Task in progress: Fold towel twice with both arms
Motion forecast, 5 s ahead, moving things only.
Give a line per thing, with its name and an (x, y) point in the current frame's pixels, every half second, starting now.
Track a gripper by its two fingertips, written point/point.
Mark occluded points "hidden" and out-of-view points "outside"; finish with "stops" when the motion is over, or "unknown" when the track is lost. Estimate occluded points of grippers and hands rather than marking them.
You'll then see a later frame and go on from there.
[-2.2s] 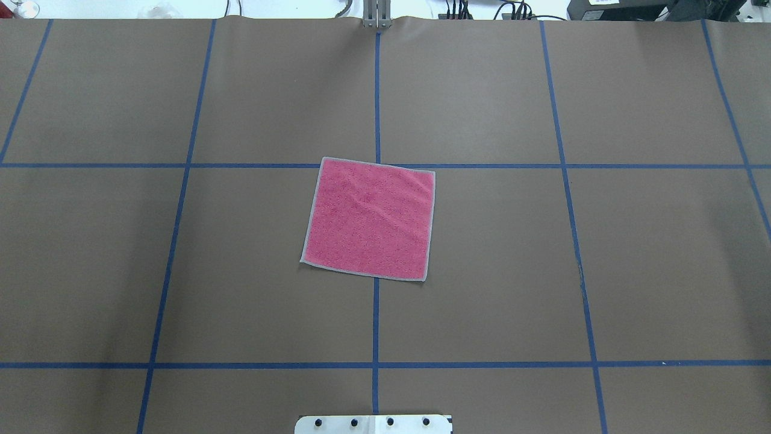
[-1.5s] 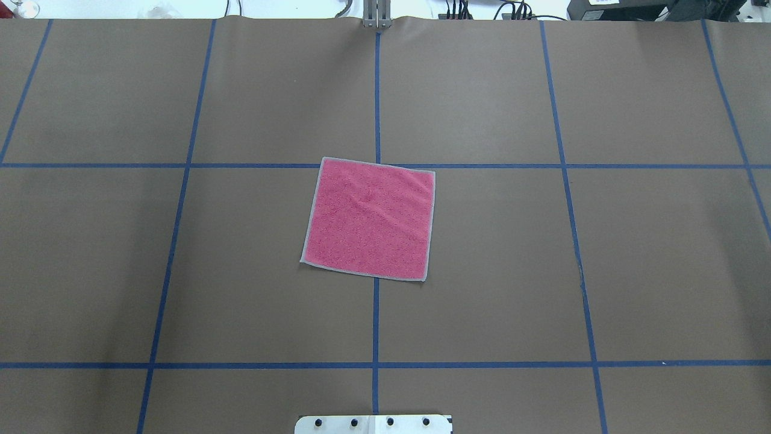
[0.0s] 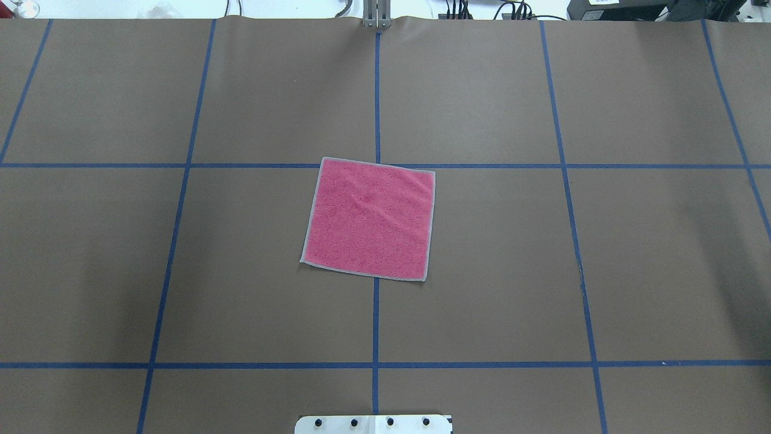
robot's left gripper: outside outside/(0, 137) (45, 158)/(80, 154) (126, 183)/(159, 169) (208, 207)/(240, 189) (262, 225)/(293, 206) (283, 245)/(314, 225) (291, 251)/(319, 233) (298, 252)/(318, 240) (305, 257)/(324, 245) (305, 259)/(326, 246)
robot's right gripper: outside (708, 156)/(748, 155) (621, 171)/(662, 180) (537, 182)/(573, 203) (478, 198)/(508, 229) (441, 220)/(465, 254) (425, 237)/(450, 270) (418, 240)/(443, 273) stops

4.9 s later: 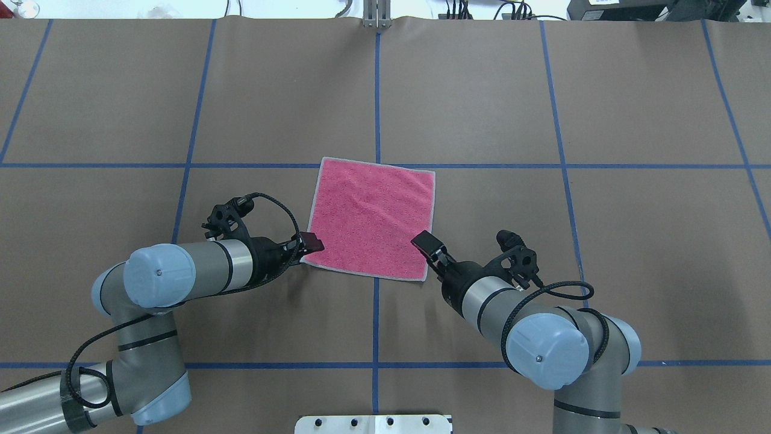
robot's right gripper: (418, 241)/(442, 274) (418, 241)/(443, 274) (418, 241)/(443, 274) (418, 241)/(443, 274) (418, 240)/(443, 273) (419, 247)/(445, 279) (412, 255)/(434, 285) (409, 256)/(427, 281) (411, 257)/(429, 281) (414, 261)/(433, 285) (413, 264)/(430, 284)

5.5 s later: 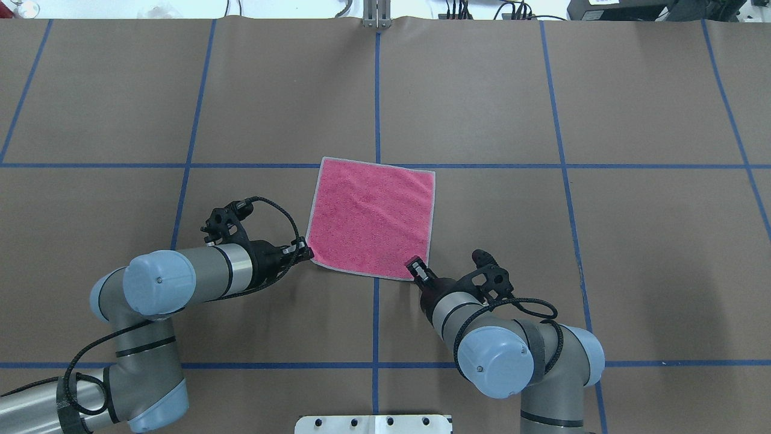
pink and grey towel: (370, 219) (370, 219) (371, 224) (373, 231) (374, 238) (372, 249) (370, 247) (370, 236) (369, 232) stops
robot's left gripper: (315, 254)/(315, 254) (315, 254)/(315, 254) (316, 254)/(317, 254) (322, 253)/(322, 253) (323, 271)/(324, 271) (320, 286)/(320, 285) (320, 281)/(320, 281) (317, 259)/(317, 259) (322, 240)/(322, 239) (321, 225)/(321, 224) (319, 219)/(319, 219)
robot's right gripper: (414, 265)/(427, 281) (417, 267)/(426, 278) (423, 270)/(423, 271) (425, 263)/(426, 263) (440, 269)/(440, 269) (434, 279)/(434, 279) (424, 266)/(424, 266) (426, 243)/(427, 243) (427, 230)/(427, 230) (431, 220)/(431, 220) (426, 212)/(427, 212)

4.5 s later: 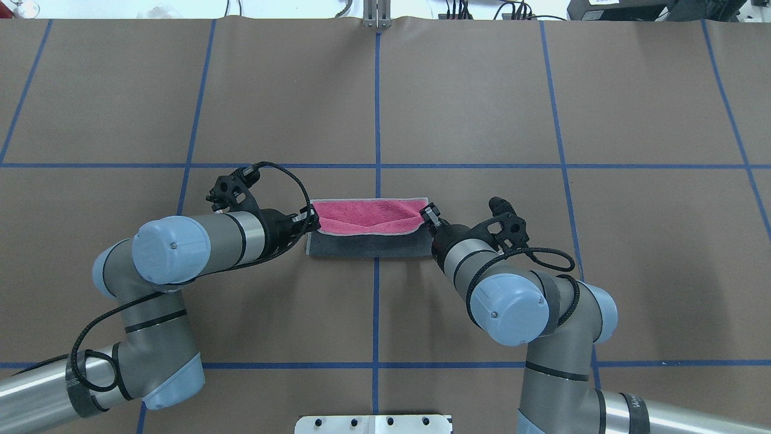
robot's left gripper: (321, 224)/(321, 224) (319, 219)/(319, 219) (316, 218)/(317, 218) (311, 204)/(330, 191) (301, 198)/(333, 175) (295, 211)/(329, 190) (293, 224)/(327, 204) (302, 243)/(334, 223) (308, 250)/(335, 233) (308, 254)/(335, 237) (310, 253)/(332, 239)
robot's right gripper: (430, 219)/(431, 220) (426, 211)/(427, 212) (429, 210)/(430, 211) (420, 188)/(437, 209) (418, 170)/(446, 202) (446, 165)/(483, 187) (510, 156)/(558, 161) (574, 152)/(623, 145) (579, 152)/(629, 145) stops

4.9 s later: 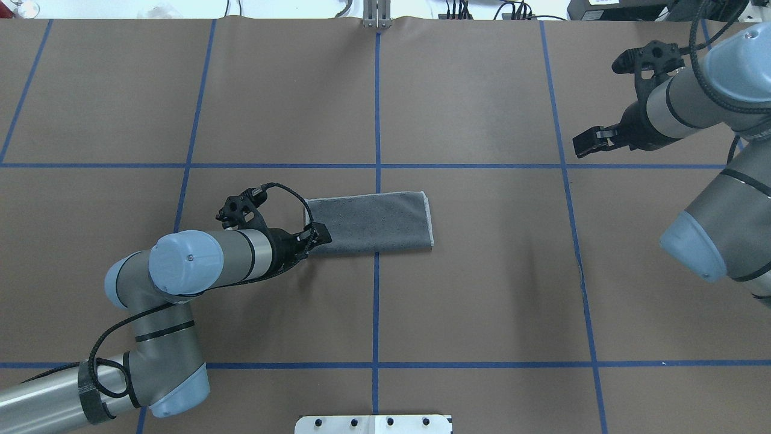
robot's left gripper: (309, 254)/(333, 238) (309, 254)/(332, 240) (310, 254)/(332, 240) (314, 251)/(332, 239) (314, 250)/(331, 239) (315, 249)/(330, 240) (310, 250)/(323, 242) (309, 252)/(320, 244) (311, 259)/(326, 250) stops

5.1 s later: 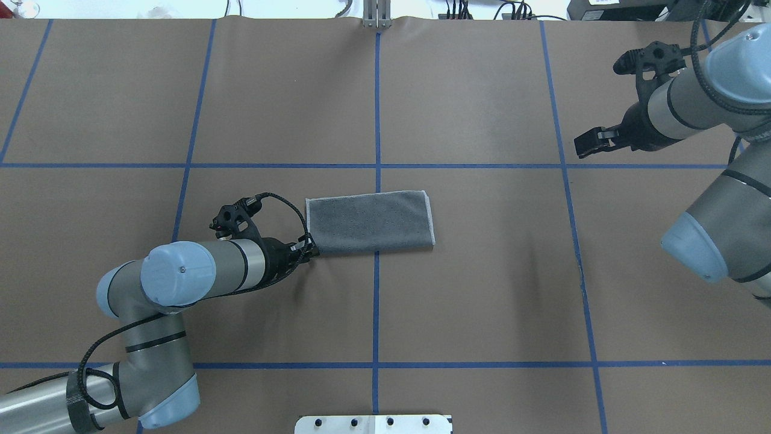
pink and grey towel: (370, 223) (370, 223) (367, 225) (365, 226) (364, 228) (374, 227) (382, 226) (388, 226) (394, 225) (397, 222) (401, 213)
robot's left gripper: (312, 257)/(321, 252) (314, 257)/(321, 252) (317, 252)/(317, 251) (316, 248)/(316, 248) (309, 255)/(309, 255) (325, 255)/(325, 255) (385, 236)/(386, 236) (407, 227)/(407, 227) (424, 221)/(424, 221) (429, 212)/(429, 212) (423, 190)/(423, 190)
robot's right gripper: (582, 154)/(630, 146) (582, 154)/(630, 146) (582, 154)/(630, 146) (585, 155)/(633, 148) (606, 159)/(654, 150) (632, 156)/(681, 146) stops

